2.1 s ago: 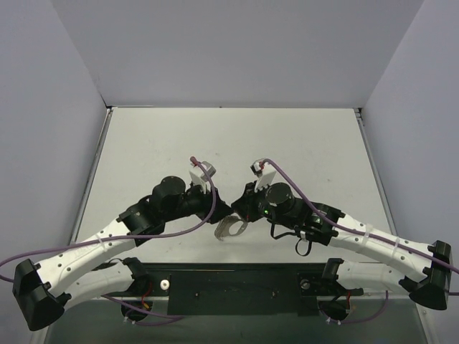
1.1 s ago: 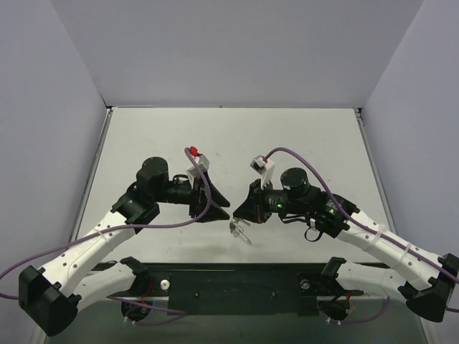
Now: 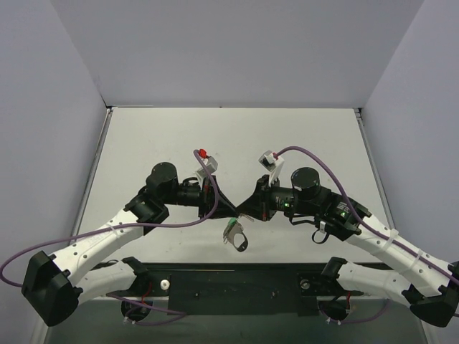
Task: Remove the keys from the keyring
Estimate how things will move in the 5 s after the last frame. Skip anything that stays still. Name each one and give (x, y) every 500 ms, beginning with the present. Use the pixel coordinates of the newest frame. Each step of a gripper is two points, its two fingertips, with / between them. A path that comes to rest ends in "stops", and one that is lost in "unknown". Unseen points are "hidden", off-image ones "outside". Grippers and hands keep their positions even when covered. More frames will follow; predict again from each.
metal keyring plate with rings and green tag: (235, 234) (241, 227) (246, 221) (244, 225) (242, 224) (240, 214) (240, 209) (235, 214) (234, 212) (241, 221) (239, 224)
small silver key: (246, 216) (248, 213) (252, 209) (252, 209) (251, 208) (249, 204) (246, 203) (242, 210) (244, 211) (248, 211) (248, 215)
robot's left gripper: (239, 213)/(239, 213) (241, 209)/(241, 209) (243, 203)/(243, 203) (244, 202)/(244, 202) (245, 200)/(245, 200) (242, 192)/(242, 192) (239, 189)/(241, 190) (233, 181)/(237, 182) (227, 181)/(232, 187) (215, 187)/(221, 199) (226, 199)/(229, 214)
robot's right gripper: (237, 208)/(238, 207) (239, 205)/(241, 204) (243, 199)/(244, 198) (245, 199)/(246, 198) (246, 198)/(247, 197) (244, 192)/(246, 191) (243, 192)/(245, 192) (239, 203)/(241, 202) (242, 201)/(244, 200) (244, 203)/(245, 201) (241, 208)/(243, 206)

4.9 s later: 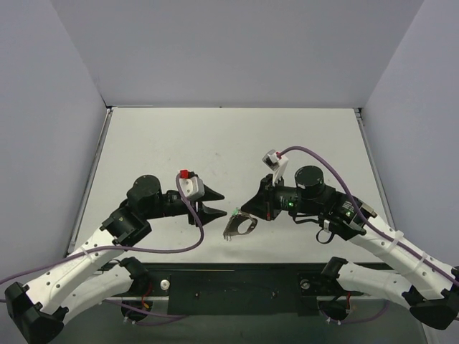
metal keyring plate with rings and green tag: (239, 224) (238, 225) (237, 227) (240, 230) (238, 228) (240, 229) (244, 231) stops
robot's left gripper: (224, 197)/(227, 212) (233, 206)/(234, 220) (238, 210)/(237, 222) (239, 210)/(239, 217) (241, 214)/(241, 214) stops

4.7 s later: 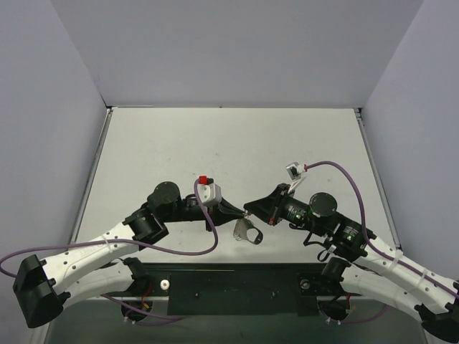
metal keyring plate with rings and green tag: (247, 230) (246, 230) (246, 228) (248, 224) (249, 218) (249, 212) (248, 208) (248, 205) (248, 203) (245, 198) (242, 193)
small silver key: (249, 211) (247, 211) (247, 211) (248, 205) (249, 198) (248, 192) (249, 190) (250, 188) (251, 187) (249, 183) (247, 180)
robot's left gripper: (244, 214)/(244, 214) (243, 214)/(243, 214) (243, 213)/(243, 213) (244, 207)/(244, 207) (244, 201)/(244, 201) (244, 194)/(244, 194) (244, 191)/(244, 191) (244, 188)/(244, 188) (243, 187)/(243, 187) (243, 181)/(243, 181) (241, 177)/(241, 177)
robot's right gripper: (244, 205)/(246, 205) (242, 205)/(244, 205) (240, 204)/(242, 203) (242, 198)/(243, 198) (245, 192)/(246, 192) (245, 184)/(246, 185) (247, 181)/(248, 182) (250, 180)/(250, 182) (250, 180)/(250, 182) (248, 175)/(248, 177) (246, 174)/(245, 175)

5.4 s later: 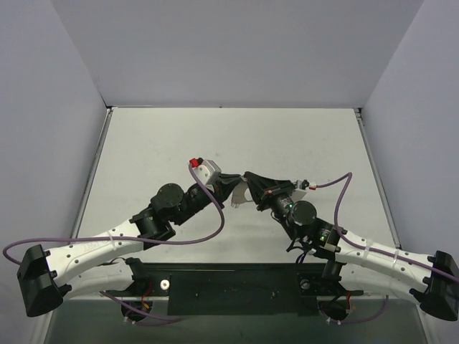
metal keyring plate with rings and green tag: (242, 193) (246, 200) (243, 205) (239, 206) (238, 208) (245, 216) (242, 217) (245, 218) (250, 216) stops
small silver key: (246, 179) (246, 183) (246, 187) (247, 189) (248, 191) (250, 202) (250, 201) (250, 200) stops
robot's left gripper: (241, 177)/(241, 177) (237, 176)/(245, 185) (238, 184)/(244, 199) (225, 190)/(229, 211) (222, 189)/(225, 207) (229, 191)/(230, 205) (237, 194)/(238, 204) (244, 200)/(245, 205) (247, 200)/(247, 201) (248, 199)/(248, 199) (248, 197)/(248, 197)
robot's right gripper: (246, 173)/(245, 175) (246, 177)/(245, 179) (241, 183)/(240, 184) (244, 183)/(244, 185) (244, 184)/(244, 185) (245, 195)/(245, 196) (245, 193)/(246, 194) (246, 192)/(246, 193) (245, 192)/(246, 193) (246, 191)/(246, 192) (248, 189)/(249, 190)

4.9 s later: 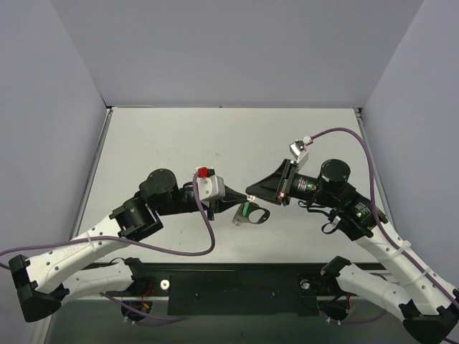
metal keyring plate with rings and green tag: (250, 214) (250, 216) (256, 216) (257, 214) (256, 219) (254, 223) (251, 224) (247, 225) (248, 229) (243, 226) (242, 222)
small silver key: (252, 198) (256, 199) (259, 200) (260, 200) (259, 206) (257, 209) (256, 210) (255, 210) (255, 211) (255, 211) (253, 213)
robot's left gripper: (247, 198)/(247, 198) (250, 197)/(250, 197) (254, 199)/(254, 199) (253, 197)/(253, 197) (250, 191)/(251, 193) (242, 207)/(248, 220) (245, 210)/(251, 221) (249, 212)/(250, 214) (249, 209)/(253, 217) (251, 212)/(251, 212) (246, 213)/(246, 213)
robot's right gripper: (246, 190)/(247, 191) (253, 189)/(253, 190) (258, 191)/(258, 192) (256, 191)/(257, 192) (255, 201)/(256, 202) (252, 203)/(254, 204) (251, 204)/(252, 205) (250, 202)/(251, 203) (248, 203)/(249, 204) (248, 203)/(249, 204) (255, 205)/(255, 206)

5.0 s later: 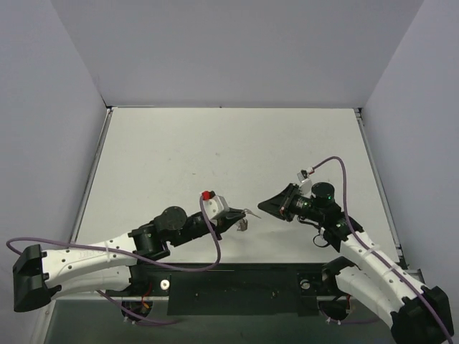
metal keyring plate with rings and green tag: (242, 222) (239, 225) (237, 231) (238, 218) (232, 212) (232, 212) (235, 217) (237, 221) (240, 220) (236, 205) (224, 185)
small silver key: (252, 214) (249, 208) (247, 210) (247, 208) (243, 204) (237, 201) (240, 200) (245, 205) (246, 204) hidden hidden
robot's left gripper: (245, 213)/(245, 213) (242, 208)/(242, 208) (240, 210)/(240, 210) (239, 205)/(239, 205) (236, 203)/(236, 203) (235, 199)/(235, 199) (236, 201)/(236, 201) (242, 208)/(242, 208) (244, 210)/(244, 210) (226, 179)/(226, 179) (217, 167)/(217, 167)
robot's right gripper: (258, 205)/(259, 206) (261, 205)/(263, 207) (255, 189)/(257, 198) (241, 189)/(242, 199) (243, 191)/(245, 203) (234, 200)/(235, 202) (236, 199)/(237, 201) (244, 202)/(244, 203) (246, 205)/(248, 205) (262, 222)/(264, 222) (270, 221)/(273, 221)

